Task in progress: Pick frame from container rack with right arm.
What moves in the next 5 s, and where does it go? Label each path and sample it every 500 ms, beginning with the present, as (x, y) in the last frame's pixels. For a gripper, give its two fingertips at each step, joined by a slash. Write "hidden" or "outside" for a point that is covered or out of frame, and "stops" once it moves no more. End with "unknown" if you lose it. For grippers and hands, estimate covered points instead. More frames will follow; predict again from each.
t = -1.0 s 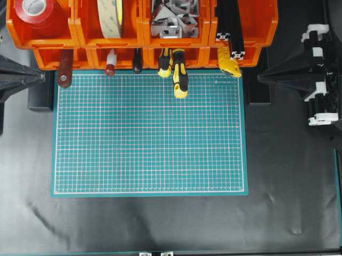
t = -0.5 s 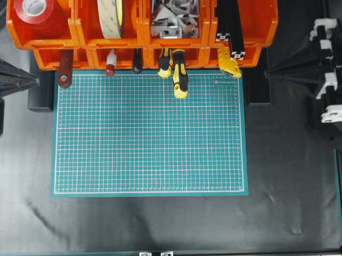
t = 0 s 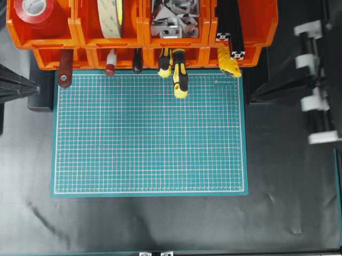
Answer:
black aluminium extrusion frame: (234, 22) (234, 22) (234, 22) (234, 22) (234, 22) (234, 22) (235, 21) (246, 32) (227, 104) (196, 156) (168, 160)
robot's left gripper: (32, 80)/(31, 84) (21, 76)/(20, 81) (21, 76)/(20, 81) (20, 76)/(19, 81) (22, 77)/(21, 82) (22, 78)/(22, 82) (23, 78)/(22, 82) (22, 78)/(21, 82) (16, 76)/(15, 80) (10, 74)/(9, 78) (3, 71)/(1, 76)
robot's right gripper: (256, 101)/(254, 94) (241, 82)/(242, 75) (247, 79)/(249, 66) (240, 89)/(248, 51) (229, 71)/(238, 35) (229, 67)/(236, 38) (231, 61)/(235, 47) (243, 69)/(250, 55) (231, 151)/(234, 144) (205, 201)/(200, 197) (179, 186)/(171, 181)

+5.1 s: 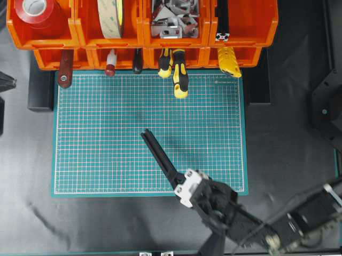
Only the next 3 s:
black aluminium extrusion frame: (162, 159) (154, 137) (152, 135) (154, 136) stops
robot's left gripper: (3, 71)/(1, 76) outside outside outside outside outside outside
robot's right gripper: (176, 183)/(168, 178) (164, 154)/(155, 147) (165, 157)/(157, 149) (174, 167)/(157, 151) (171, 174)/(158, 145) (183, 181)/(176, 147) (190, 182)/(186, 141)

